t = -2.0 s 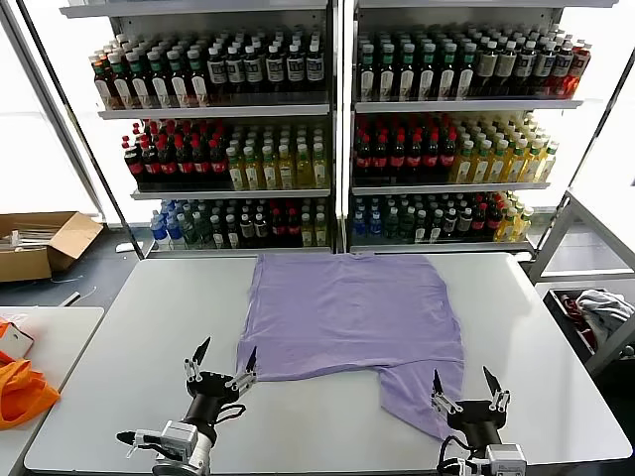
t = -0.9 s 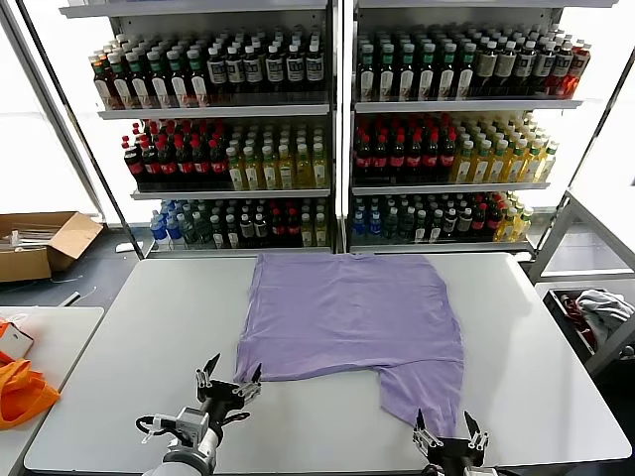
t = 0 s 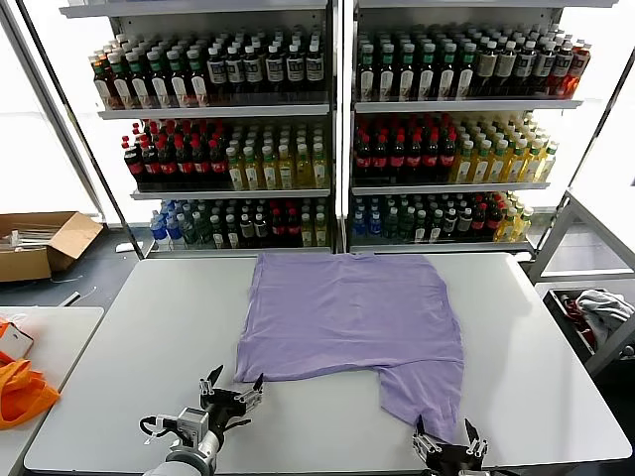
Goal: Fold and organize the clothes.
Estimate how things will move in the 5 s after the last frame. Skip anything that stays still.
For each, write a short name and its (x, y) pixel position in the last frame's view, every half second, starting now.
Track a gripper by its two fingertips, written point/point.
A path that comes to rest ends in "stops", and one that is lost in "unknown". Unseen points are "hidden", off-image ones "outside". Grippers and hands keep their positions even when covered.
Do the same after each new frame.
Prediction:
purple T-shirt: (355, 322) (355, 322) (356, 321) (353, 310) (350, 299) (346, 296) stops
robot's left gripper: (224, 368)/(261, 375) (244, 377)/(259, 380) (254, 371)/(256, 371) (253, 350)/(255, 350) (249, 314)/(251, 314) (254, 299)/(256, 299) (257, 295)/(259, 295) (240, 294)/(259, 297) (233, 310)/(268, 317) (231, 309)/(265, 315) (235, 315)/(265, 319)
robot's right gripper: (467, 422)/(421, 418) (454, 420)/(428, 418) (447, 401)/(443, 401) (454, 372)/(451, 372) (447, 322)/(444, 322) (427, 289)/(425, 289) (424, 283)/(421, 283) (442, 287)/(420, 285) (474, 308)/(435, 301) (477, 320)/(438, 314) (472, 329)/(434, 324)

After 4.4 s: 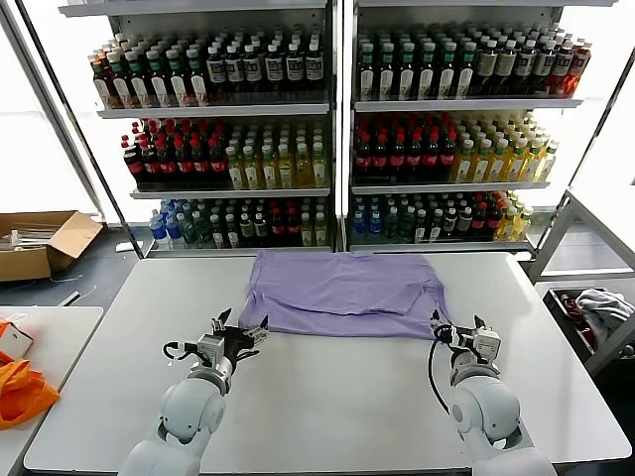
purple T-shirt: (345, 295) (346, 296) (346, 297) (346, 297) (346, 314) (345, 330) (346, 343) (346, 356) stops
robot's left gripper: (230, 309)/(265, 315) (234, 314)/(266, 318) (243, 320)/(263, 323) (252, 327)/(254, 327) (247, 336)/(249, 336) (232, 359)/(234, 360) (231, 393)/(234, 394) (235, 398)/(237, 398) (225, 397)/(235, 399) (193, 368)/(231, 375) (210, 314)/(249, 326)
robot's right gripper: (477, 318)/(438, 312) (475, 328)/(436, 322) (459, 331)/(433, 328) (448, 335)/(444, 334) (450, 333)/(447, 332) (457, 358)/(453, 358) (465, 386)/(462, 386) (470, 404)/(455, 403) (487, 407)/(443, 404) (498, 381)/(450, 377) (472, 303)/(431, 308)

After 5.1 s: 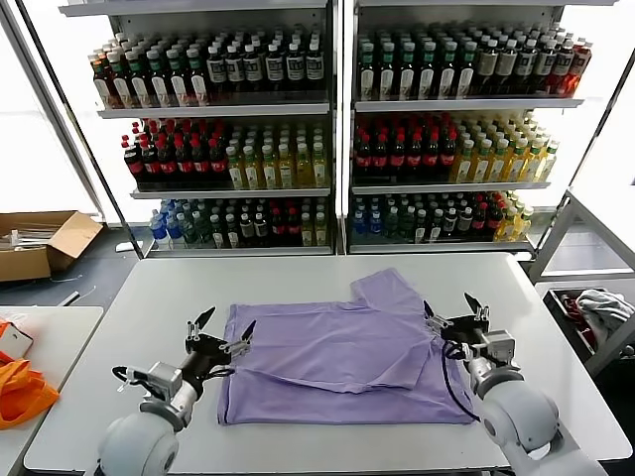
purple T-shirt: (346, 358) (346, 358) (346, 358) (346, 358) (346, 358) (346, 358) (346, 359) (345, 357) (344, 359) (345, 371) (345, 378)
robot's left gripper: (216, 308)/(254, 320) (232, 297)/(265, 309) (224, 294)/(256, 303) (222, 295)/(254, 303) (221, 302)/(250, 308) (234, 312)/(246, 315) (242, 313)/(244, 314) (239, 300)/(241, 301) (236, 310)/(238, 310) (237, 338)/(239, 339) (237, 355)/(239, 355)
robot's right gripper: (464, 294)/(425, 301) (439, 270)/(405, 278) (422, 257)/(390, 262) (416, 269)/(386, 272) (412, 278)/(382, 280) (405, 284)/(392, 285) (400, 286)/(398, 286) (403, 271)/(401, 271) (412, 277)/(409, 277) (435, 318)/(433, 318) (442, 350)/(439, 350)

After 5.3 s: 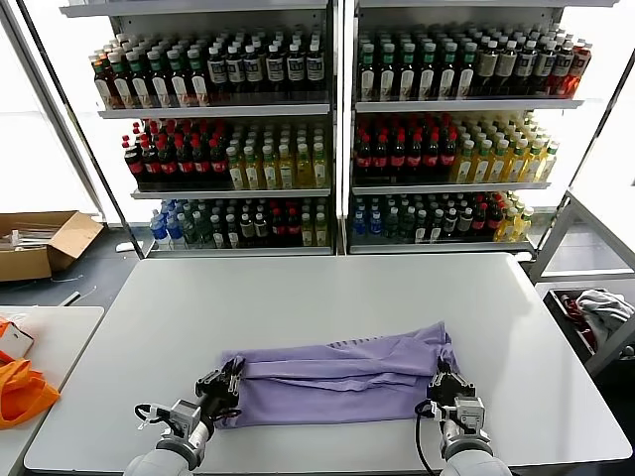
purple T-shirt: (345, 380) (346, 381) (346, 381) (346, 381) (345, 381) (336, 380) (293, 377) (237, 374) (203, 373) (219, 372) (234, 371)
robot's left gripper: (236, 358)/(242, 360) (214, 350)/(245, 356) (198, 360)/(240, 360) (206, 370)/(245, 368) (216, 378)/(241, 376) (223, 375)/(226, 375) (175, 356)/(177, 356) (68, 326)/(71, 326) (150, 341)/(152, 341) (235, 343)/(237, 344) (278, 350)/(282, 350)
robot's right gripper: (443, 359)/(440, 359) (468, 350)/(444, 349) (496, 333)/(449, 330) (495, 331)/(446, 328) (493, 328)/(445, 326) (490, 327)/(442, 325) (492, 320)/(443, 318) (495, 318)/(446, 314) (506, 325)/(456, 320) (521, 339)/(469, 332) (523, 347)/(471, 339)

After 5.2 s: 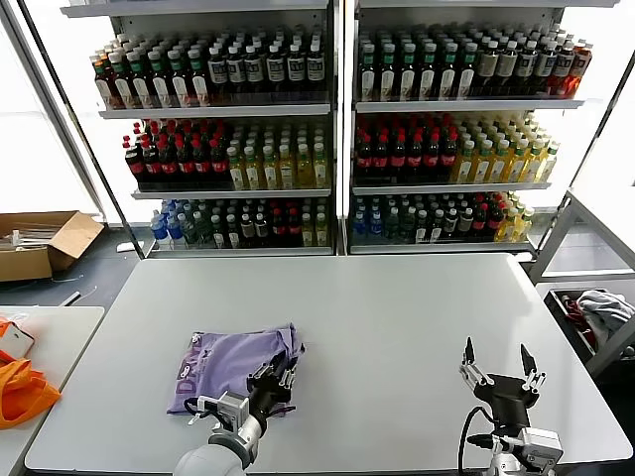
purple T-shirt: (239, 371) (241, 372) (241, 372) (241, 372) (241, 372) (238, 372) (199, 365) (165, 354) (211, 353) (258, 352) (276, 356)
robot's left gripper: (285, 353)/(296, 356) (264, 334)/(297, 338) (183, 344)/(223, 346) (165, 357)/(205, 358) (180, 368)/(216, 365) (193, 368)/(209, 366) (171, 356)/(174, 356) (72, 315)/(76, 315) (183, 336)/(186, 337) (299, 342)/(304, 343) (302, 326)/(329, 328)
robot's right gripper: (523, 348)/(471, 340) (510, 344)/(460, 338) (489, 337)/(442, 333) (484, 338)/(437, 335) (480, 343)/(433, 340) (479, 341)/(432, 337) (477, 338)/(431, 335) (472, 335)/(426, 332) (484, 346)/(438, 340) (489, 364)/(442, 358) (449, 364)/(406, 361)

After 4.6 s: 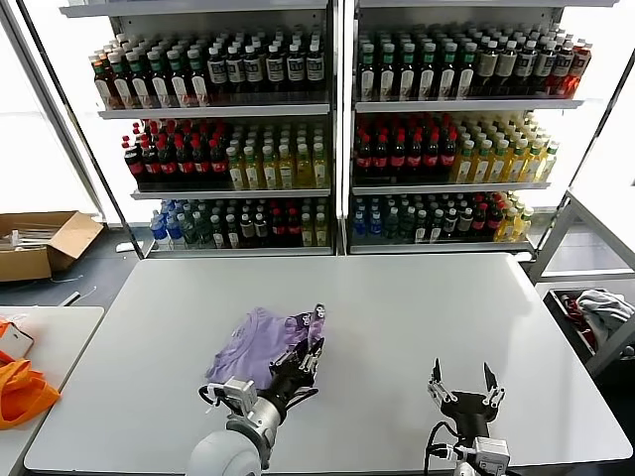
purple T-shirt: (267, 352) (279, 357) (286, 360) (286, 360) (290, 361) (323, 350) (360, 336) stops
robot's left gripper: (310, 339)/(319, 341) (284, 323)/(316, 326) (211, 324)/(252, 327) (183, 334)/(226, 335) (179, 336)/(223, 337) (177, 337)/(221, 337) (185, 340)/(229, 340) (183, 340)/(228, 339) (179, 347)/(224, 345) (175, 352)/(221, 350) (172, 352)/(218, 350)
robot's right gripper: (486, 365)/(439, 360) (434, 363)/(393, 359) (369, 346)/(334, 341) (346, 353)/(320, 348) (340, 354)/(335, 353) (378, 338)/(376, 338) (425, 300)/(408, 304) (407, 279)/(372, 293) (372, 292)/(341, 310) (371, 306)/(340, 322) (364, 292)/(332, 307)

